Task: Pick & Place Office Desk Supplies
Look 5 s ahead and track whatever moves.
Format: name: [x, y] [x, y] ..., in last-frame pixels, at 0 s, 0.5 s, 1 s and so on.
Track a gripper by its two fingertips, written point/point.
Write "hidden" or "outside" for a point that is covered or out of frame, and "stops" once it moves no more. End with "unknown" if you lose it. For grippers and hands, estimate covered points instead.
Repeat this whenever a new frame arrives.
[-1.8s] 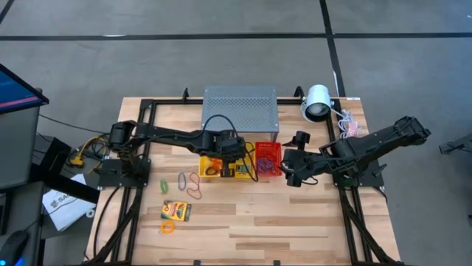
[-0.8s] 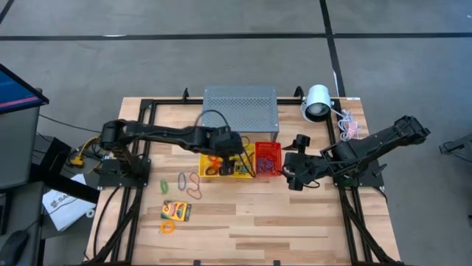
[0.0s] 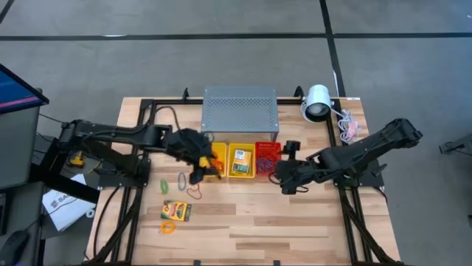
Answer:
blue rubber band: [181, 181] hidden hidden hidden hidden hidden hidden hidden [199, 179] [214, 173] [226, 171]
robot's left gripper: [216, 159]/[216, 173] [186, 173]/[190, 185] [174, 168]/[183, 177] [172, 173]/[181, 181] [172, 177]/[180, 184] [178, 182]/[180, 184] [179, 183]/[179, 183] [179, 180]/[179, 180] [196, 178]/[196, 178] [212, 169]/[212, 169] [226, 166]/[226, 166]
robot's right gripper: [274, 174]/[277, 154] [261, 185]/[261, 164] [257, 187]/[257, 166] [254, 190]/[255, 170] [253, 192]/[254, 171] [253, 192]/[254, 171] [252, 192]/[254, 171] [252, 192]/[254, 171] [243, 194]/[244, 172] [227, 188]/[229, 168] [223, 186]/[225, 166]

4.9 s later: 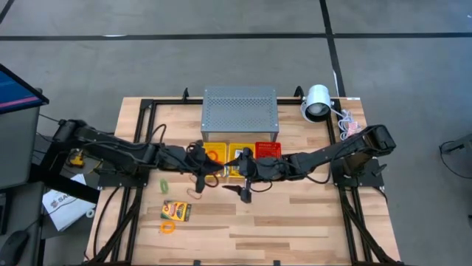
robot's left gripper: [224, 167]/[224, 167] [226, 164]/[226, 164] [226, 164]/[226, 164] [226, 164]/[226, 164] [227, 166]/[227, 172] [228, 161]/[228, 175] [224, 159]/[224, 174] [219, 160]/[218, 175] stops
robot's right gripper: [223, 186]/[225, 166] [223, 183]/[225, 168] [224, 175]/[224, 174] [224, 176]/[224, 176] [224, 176]/[224, 176] [224, 176]/[224, 176] [227, 173]/[227, 173] [247, 163]/[247, 163] [266, 159]/[266, 159] [267, 163]/[267, 163] [269, 166]/[269, 165]

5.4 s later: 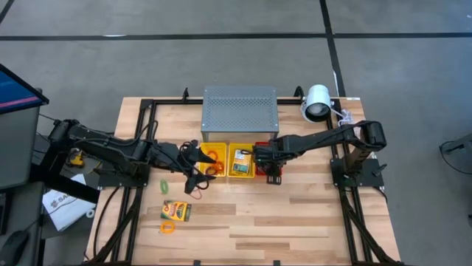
robot's left gripper: [216, 163]/[216, 177] [215, 163]/[215, 178] [206, 174]/[206, 187] [183, 195]/[184, 207] [172, 216]/[175, 229] [169, 229]/[173, 242] [168, 228]/[172, 242] [167, 226]/[171, 239] [166, 226]/[168, 235] [166, 228]/[166, 229] [168, 231]/[168, 232]
robot's right gripper: [269, 171]/[270, 161] [269, 164]/[270, 152] [250, 179]/[249, 164] [248, 195]/[246, 181] [243, 199]/[240, 184] [243, 204]/[242, 188] [245, 207]/[243, 192] stops

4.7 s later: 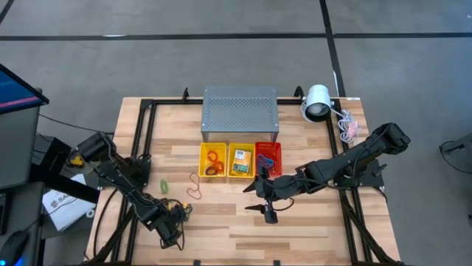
light orange tape roll: hidden hidden hidden [209, 204] [216, 194] [219, 191] [218, 189] [217, 189] [215, 167] stops
robot's left gripper: [167, 230]/[167, 230] [172, 227]/[172, 227] [193, 219]/[193, 219] [208, 205]/[208, 205] [215, 195]/[215, 195] [217, 192]/[217, 192] [215, 188]/[215, 188] [216, 183]/[213, 196] [210, 179]/[206, 194] stops
robot's right gripper: [245, 208]/[243, 192] [245, 208]/[243, 192] [239, 207]/[236, 190] [222, 205]/[218, 190] [218, 203]/[213, 189] [216, 194]/[214, 189] [215, 192]/[215, 192] [215, 191]/[215, 190] [214, 169]/[214, 168] [211, 164]/[211, 163] [209, 165]/[208, 165]

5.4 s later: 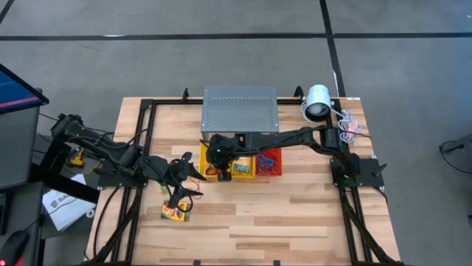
robot's left gripper: [206, 180]/[204, 194] [206, 180]/[203, 194] [205, 181]/[202, 194] [192, 188]/[191, 200] [175, 190]/[177, 200] [167, 188]/[175, 194] [163, 189]/[171, 194] [166, 191]/[174, 197] [165, 190]/[173, 196] [167, 193]/[169, 195] [168, 194]/[168, 194]
robot's right gripper: [211, 165]/[211, 163] [212, 167]/[211, 161] [213, 166]/[212, 158] [228, 185]/[226, 177] [237, 198]/[235, 190] [238, 205]/[236, 197] [239, 210]/[236, 202] stops

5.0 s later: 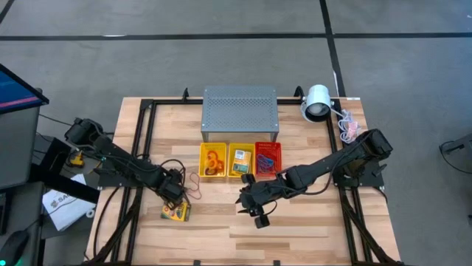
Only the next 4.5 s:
green rubber band: hidden hidden [190, 192] [199, 194] [202, 188] [204, 191] [204, 198] [206, 209] [209, 214] [209, 214]
robot's left gripper: [168, 194]/[168, 194] [174, 189]/[174, 189] [187, 192]/[187, 192] [195, 194]/[195, 194] [202, 190]/[202, 190] [201, 194]/[201, 194] [202, 191]/[202, 191] [203, 191]/[203, 191] [202, 191]/[202, 192] [197, 205]/[197, 206]
robot's right gripper: [238, 212]/[236, 204] [238, 212]/[236, 204] [231, 212]/[228, 203] [212, 194]/[210, 187] [205, 193]/[203, 185] [205, 187]/[203, 179] [209, 200]/[206, 192] [207, 193]/[204, 186] [207, 193]/[204, 185] [217, 194]/[215, 186]

